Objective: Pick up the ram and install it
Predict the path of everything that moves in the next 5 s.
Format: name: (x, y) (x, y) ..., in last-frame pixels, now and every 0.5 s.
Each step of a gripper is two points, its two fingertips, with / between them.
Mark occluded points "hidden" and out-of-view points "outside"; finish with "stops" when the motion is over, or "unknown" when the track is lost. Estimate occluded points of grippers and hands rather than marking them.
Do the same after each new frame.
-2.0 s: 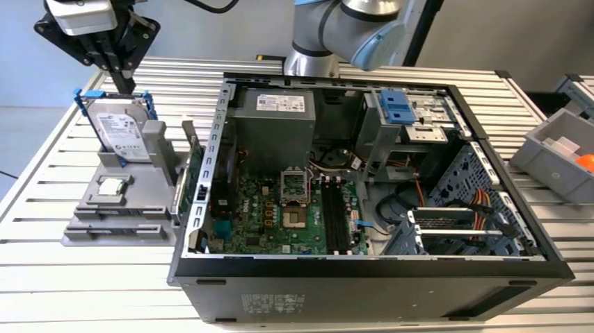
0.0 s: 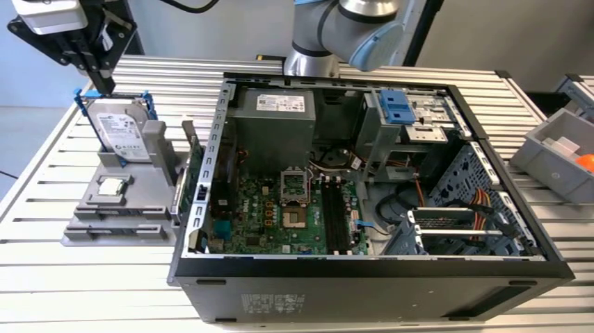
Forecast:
gripper: (108, 88)/(108, 88) (104, 88)/(104, 88) (102, 88)/(102, 88) (100, 89)/(100, 89) (98, 93)/(98, 93) (94, 98)/(94, 98) (90, 104)/(90, 104) (85, 111)/(85, 111) (81, 118)/(81, 118) (79, 123)/(79, 123) (78, 125)/(78, 125)

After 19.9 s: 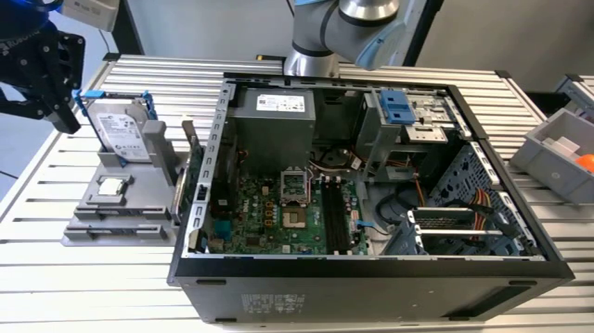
gripper: (70, 128)/(70, 128) (71, 128)/(71, 128) (70, 128)/(70, 128) (70, 128)/(70, 128) (70, 128)/(70, 128) (70, 128)/(70, 128) (78, 96)/(50, 147) (78, 96)/(50, 147) (78, 97)/(50, 147) (80, 99)/(53, 149) (82, 104)/(55, 154)

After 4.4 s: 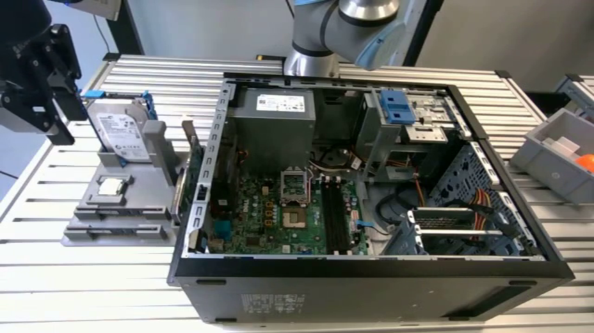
gripper: (79, 98)/(52, 148) (82, 103)/(55, 153) (83, 108)/(57, 159) (85, 113)/(60, 164) (86, 115)/(61, 165) (86, 116)/(62, 166) (88, 120)/(64, 170) (90, 124)/(66, 175) (91, 128)/(67, 178) (91, 128)/(68, 179) (93, 132)/(70, 183)

